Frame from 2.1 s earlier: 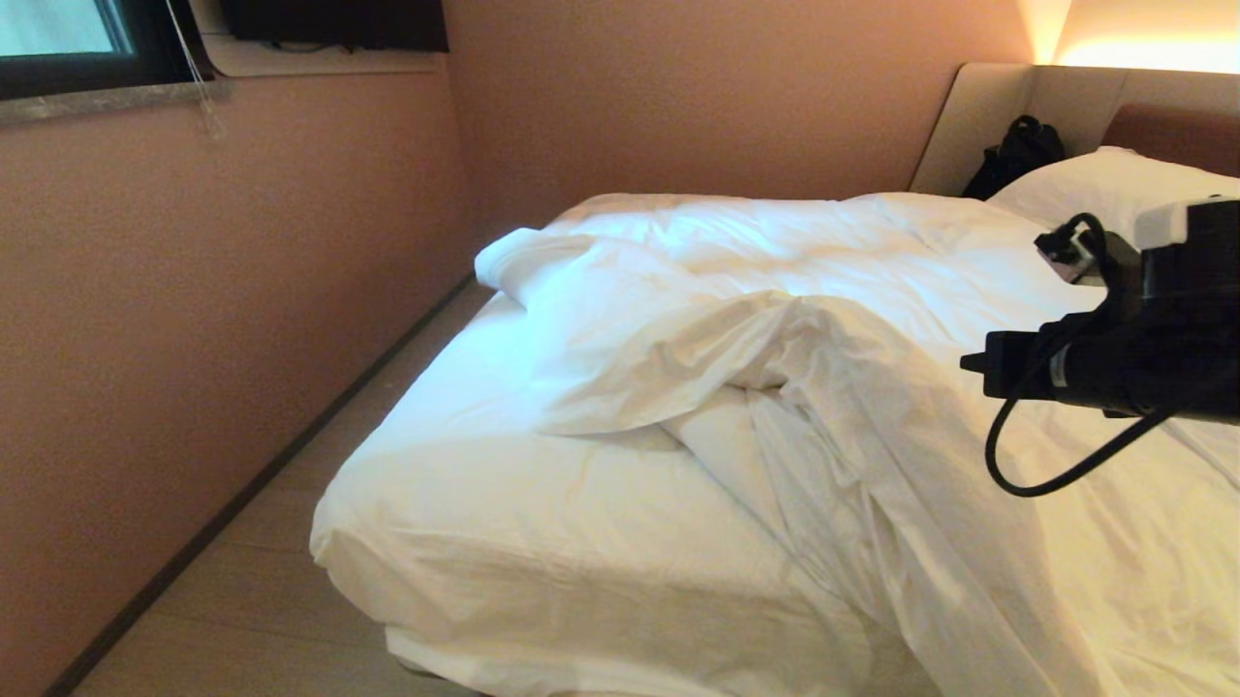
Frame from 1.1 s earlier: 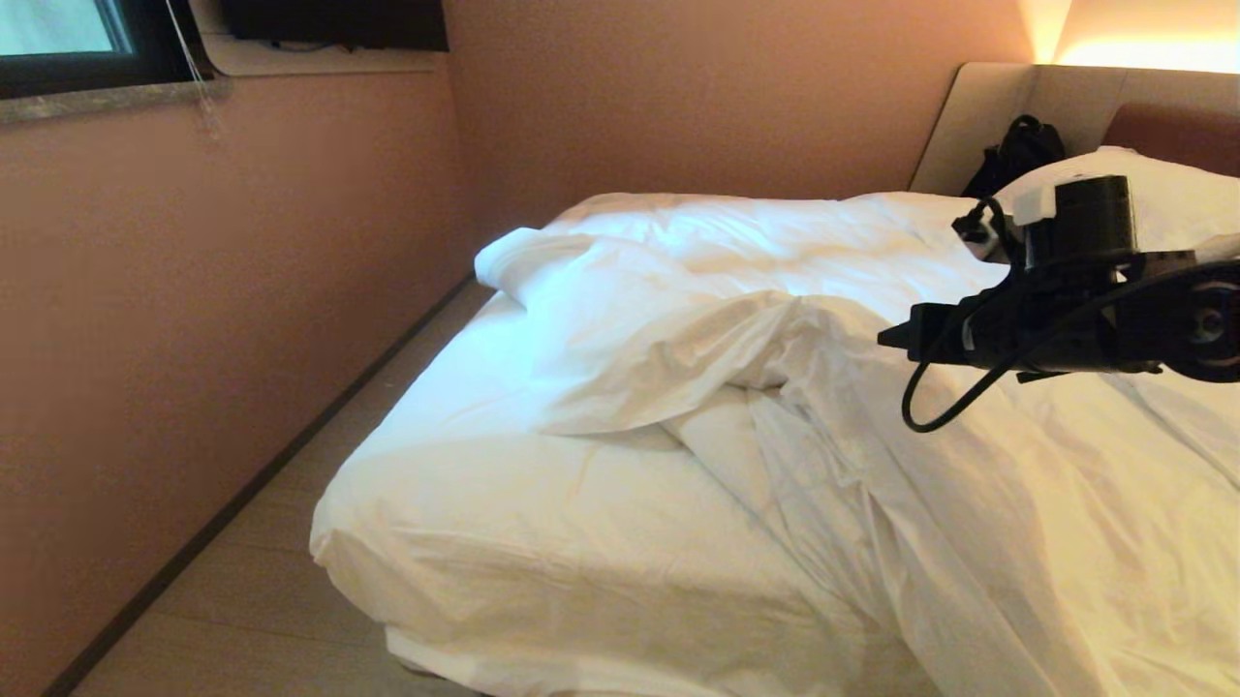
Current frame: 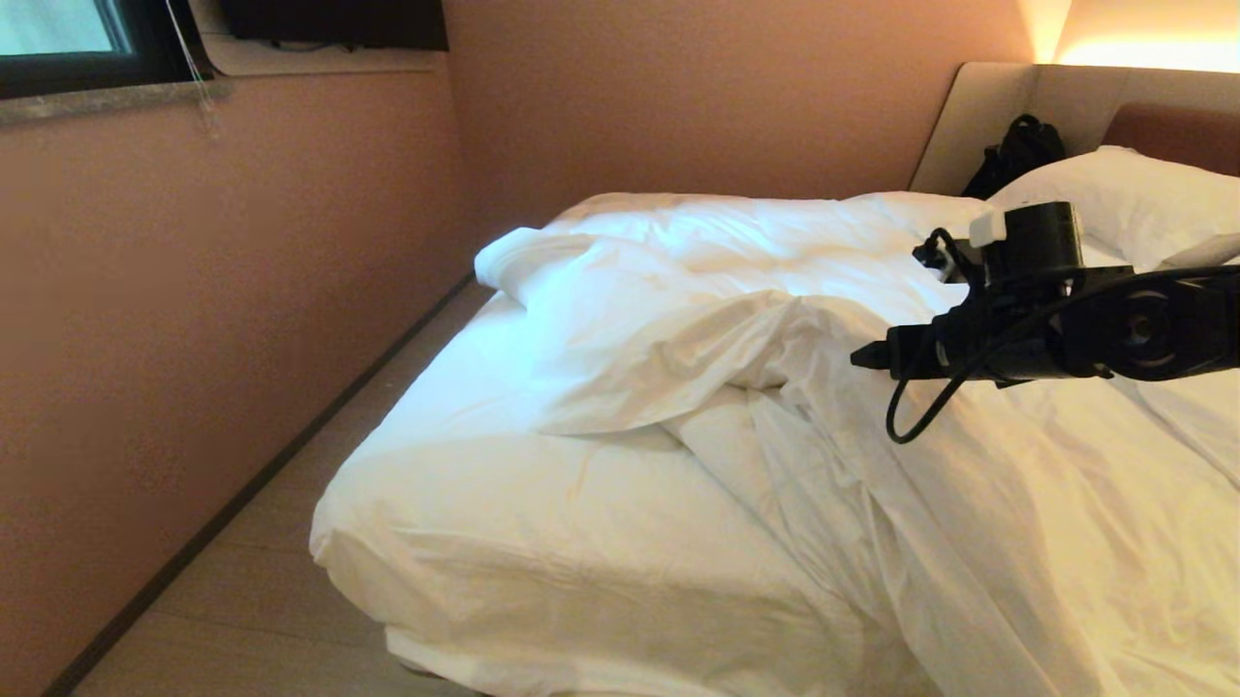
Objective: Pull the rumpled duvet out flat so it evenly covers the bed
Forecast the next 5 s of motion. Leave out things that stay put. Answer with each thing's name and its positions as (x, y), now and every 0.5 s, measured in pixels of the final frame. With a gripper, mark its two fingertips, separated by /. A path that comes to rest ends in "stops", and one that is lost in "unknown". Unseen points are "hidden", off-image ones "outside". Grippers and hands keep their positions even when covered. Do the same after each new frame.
white duvet: (934, 395) (934, 395) (934, 396) (934, 396) (934, 396) (931, 400) (921, 410) (911, 419) (905, 424) stops
robot's right gripper: (845, 359)/(925, 354) (846, 389)/(929, 381) (832, 412)/(912, 409) (852, 403)/(894, 403) (873, 390)/(874, 390) (801, 429)/(803, 429) (775, 560)/(777, 559) (766, 648)/(768, 646) outside outside outside/(761, 667)

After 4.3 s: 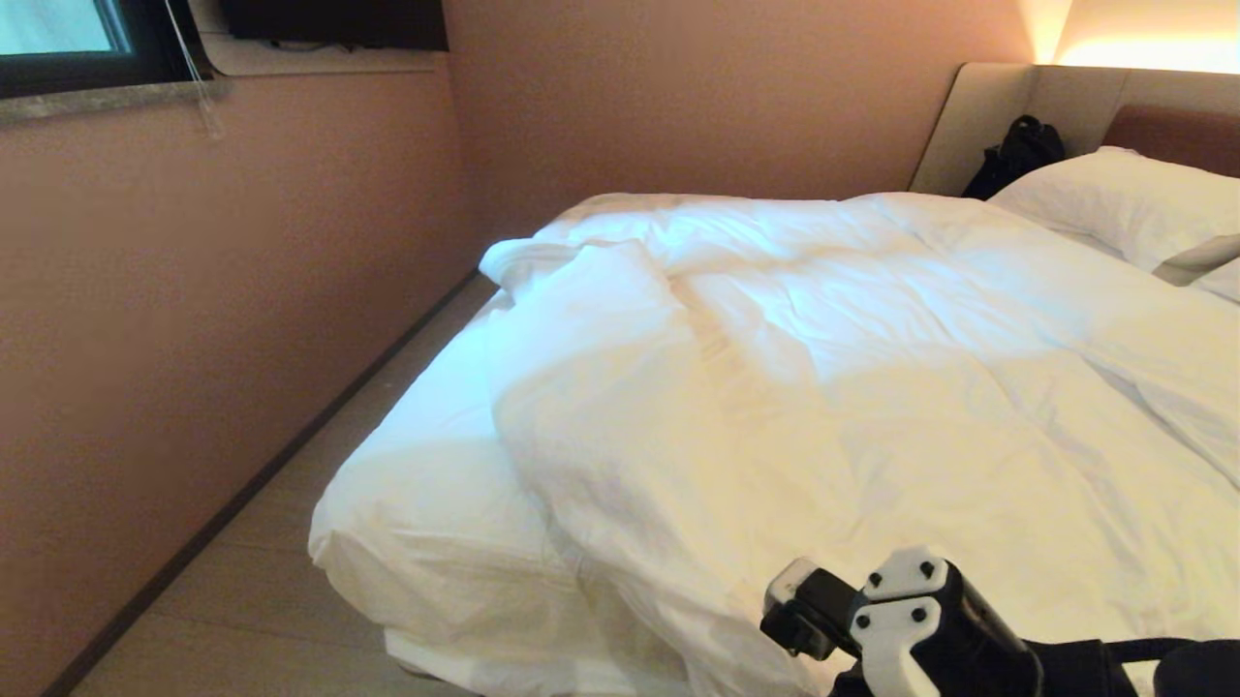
robot's right gripper: outside outside/(745, 675) outside/(781, 652) (757, 674)/(838, 597) (895, 506)/(992, 511) (939, 522)/(974, 541) (953, 534)/(954, 534) (1121, 505)/(1122, 505) outside stops

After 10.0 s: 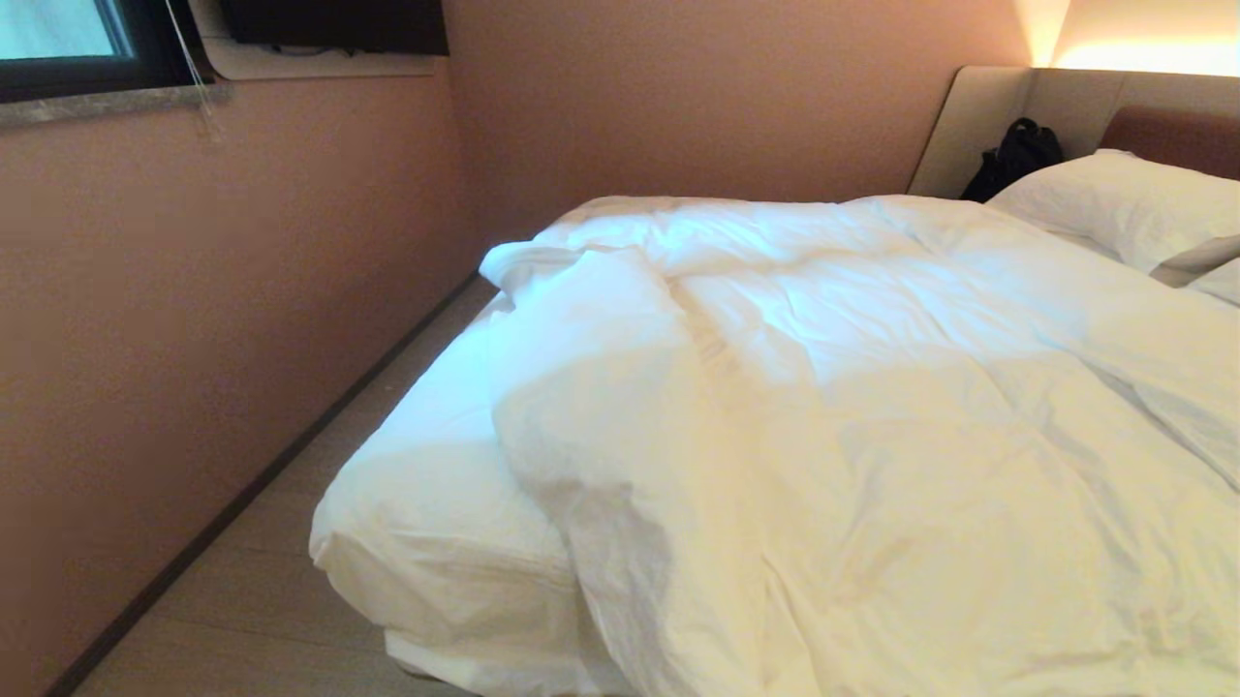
robot's left gripper: outside outside outside outside outside outside outside (304, 587)/(307, 586) (366, 449)/(369, 449) (420, 391)/(422, 391) (495, 369)/(498, 369)

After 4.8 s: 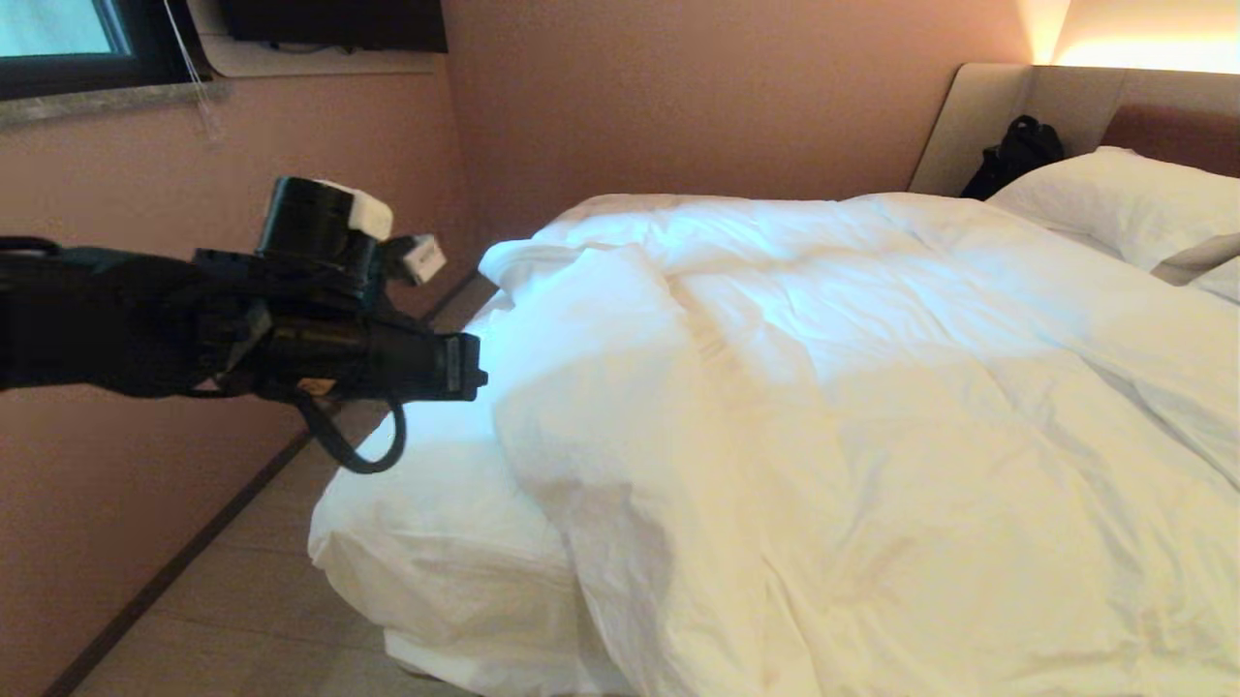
robot's left gripper: (472, 377)/(475, 376) (540, 409)/(542, 409) (597, 461)/(599, 461) (607, 466)/(616, 466) (586, 439)/(643, 435) (587, 441)/(659, 441) (583, 452)/(658, 452) (578, 462)/(653, 462) (598, 464)/(631, 464) (605, 454)/(607, 454) (571, 435)/(573, 435)

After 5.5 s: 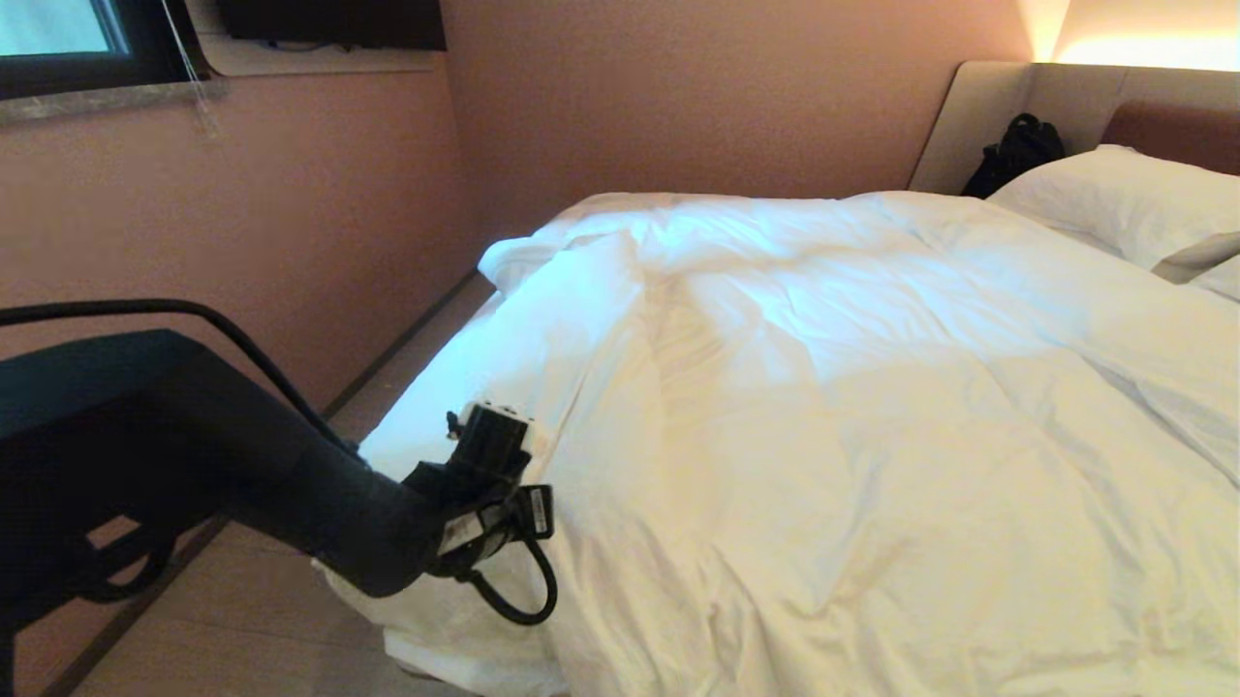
robot's left gripper: (510, 500)/(513, 500) (459, 559)/(462, 558) (453, 496)/(455, 496) (491, 361)/(493, 361) (528, 367)/(530, 367) (526, 402)/(562, 402) (538, 407)/(595, 412) (548, 426)/(612, 435) (553, 442)/(616, 453) (574, 447)/(593, 451) (578, 438)/(580, 438)

